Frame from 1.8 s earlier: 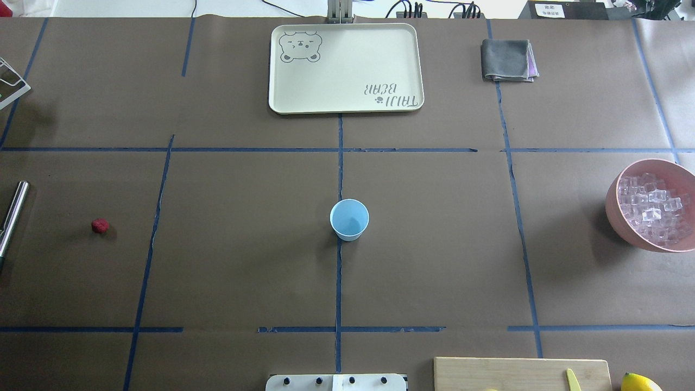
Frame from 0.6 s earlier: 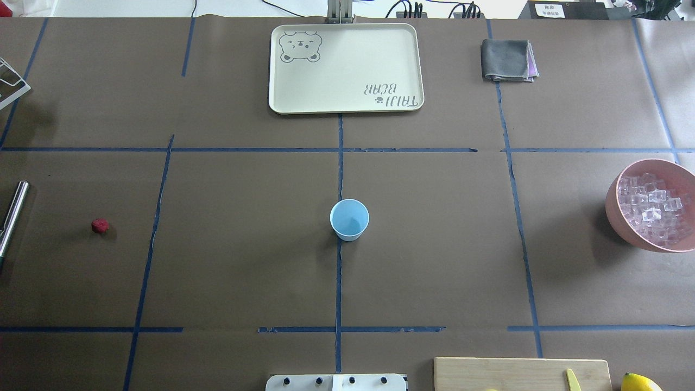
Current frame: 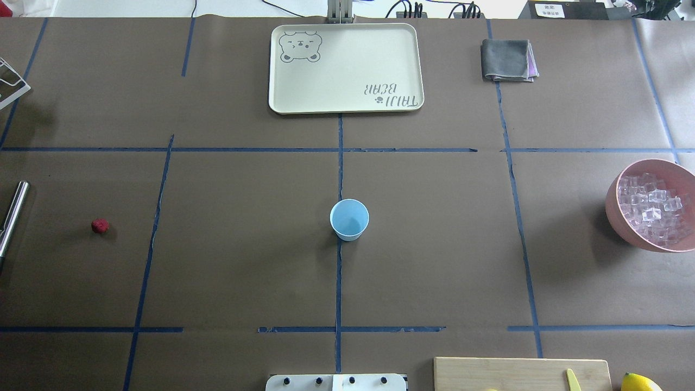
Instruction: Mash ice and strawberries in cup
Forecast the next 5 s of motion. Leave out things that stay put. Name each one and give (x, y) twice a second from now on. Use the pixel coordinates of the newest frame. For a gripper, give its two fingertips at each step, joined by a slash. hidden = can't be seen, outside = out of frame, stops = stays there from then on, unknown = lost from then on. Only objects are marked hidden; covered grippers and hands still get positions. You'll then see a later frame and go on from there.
clear ice cube: (652, 215) (652, 215) (652, 215) (652, 215) (652, 215) (652, 215) (652, 215) (652, 216) (660, 213) (659, 195) (603, 174)
robot's right gripper: outside outside (661, 175)/outside (643, 192)/(683, 198) (639, 205)/(673, 210) (637, 211)/(672, 216) (634, 214)/(669, 219) (635, 215)/(668, 219) (647, 214)/(657, 216) (667, 192)/(678, 194) (604, 163)/(615, 165)

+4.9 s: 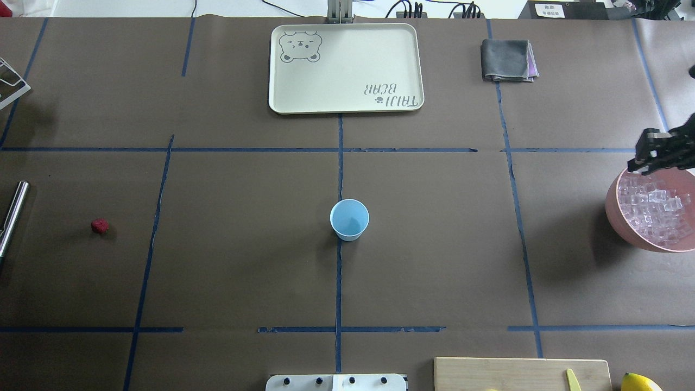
clear ice cube: (637, 173) (502, 176) (387, 182) (348, 194) (347, 203) (349, 207) (347, 223) stops
robot's right gripper: (631, 169)/(642, 172) (501, 170)/(513, 171) (370, 183)/(381, 185) (342, 196)/(353, 198) (343, 209)/(353, 210) (342, 211)/(357, 213) (328, 203)/(370, 210) (340, 197)/(385, 205) (409, 169)/(457, 178) (547, 141)/(598, 144) (653, 158)/outside

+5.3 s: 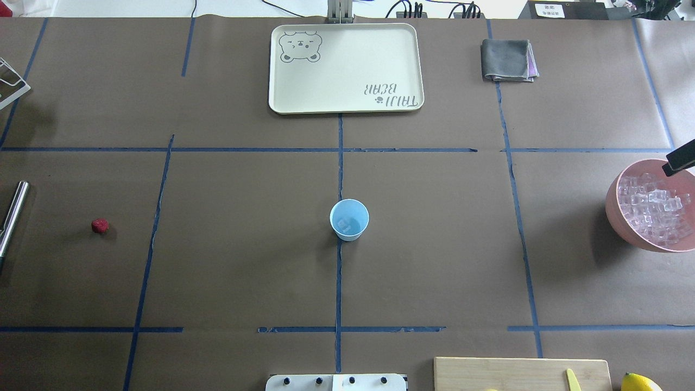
clear ice cube: (672, 204) (672, 204) (672, 204) (672, 204) (672, 204) (673, 206) (677, 210) hidden hidden hidden (377, 193)
robot's right gripper: (666, 171)/outside (667, 189)/outside (663, 199)/outside (660, 207)/(693, 199) (660, 211)/(688, 203) (659, 210)/(683, 204) (667, 209)/(676, 206) (693, 216)/outside (665, 180)/(677, 178) (513, 168)/(525, 167) (376, 196)/(387, 197)

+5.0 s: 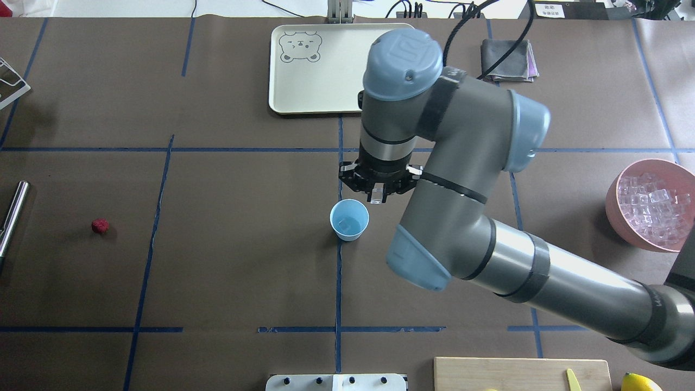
clear ice cube: (377, 193) (359, 200) (350, 204) (345, 206) (351, 220) (354, 226) stops
robot's right gripper: (375, 197)/(386, 197) (350, 209)/(360, 209) (343, 210)/(353, 210) (340, 210)/(351, 210) (331, 208)/(361, 209) (331, 187)/(376, 190) (430, 142)/(480, 146) (556, 135)/(606, 130) (622, 157)/(668, 148) (637, 178)/(679, 169) (642, 188)/(684, 178)

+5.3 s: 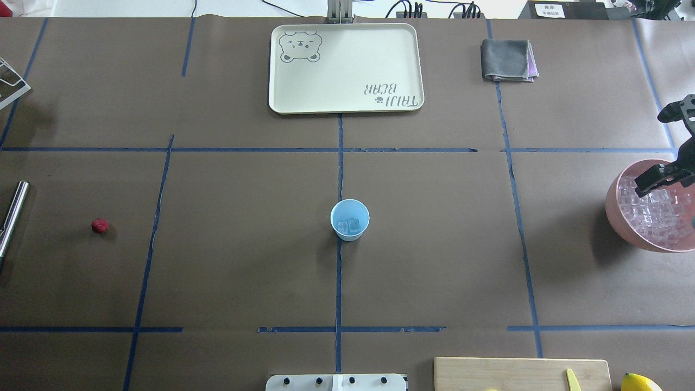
clear ice cube: (657, 197) (657, 197) (657, 197) (657, 197) (657, 197) (668, 186) (671, 168) (584, 145) (447, 169) (357, 207) (343, 210)
robot's right gripper: (639, 193)/(680, 184) (636, 198)/(674, 189) (636, 202)/(672, 194) (637, 199)/(673, 192) (642, 197)/(676, 190) (653, 195)/(662, 193) (676, 167)/(687, 165) (575, 134)/(587, 133) (432, 168)/(444, 169) (350, 207)/(362, 208) (338, 210)/(349, 211)

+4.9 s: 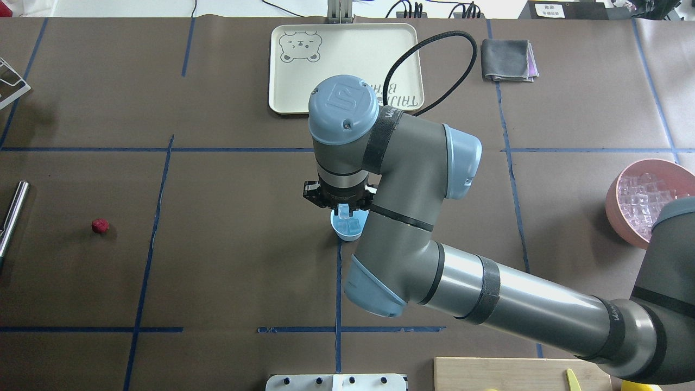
clear ice cube: (343, 210) (344, 210) (351, 226) stops
red strawberry: (100, 226) (100, 226) (100, 226) (100, 226) (100, 226) (100, 226) (100, 226) (100, 226) (100, 226) (106, 225) (117, 224)
robot's left gripper: outside outside outside outside/(45, 162) (52, 190)/(96, 187) (72, 208)/(114, 205) (79, 218)/(119, 216) (79, 223)/(119, 220) (84, 224)/(117, 222) (100, 225)/(114, 224) (131, 212)/(146, 211)
robot's right gripper: (339, 211)/(350, 211) (339, 209)/(351, 210) (332, 206)/(363, 208) (340, 176)/(385, 180) (416, 143)/(463, 143) (503, 114)/(550, 109) (548, 110)/(594, 103) (552, 108)/(598, 101) (552, 107)/(598, 101) (554, 105)/(600, 100) (602, 111)/(646, 105)

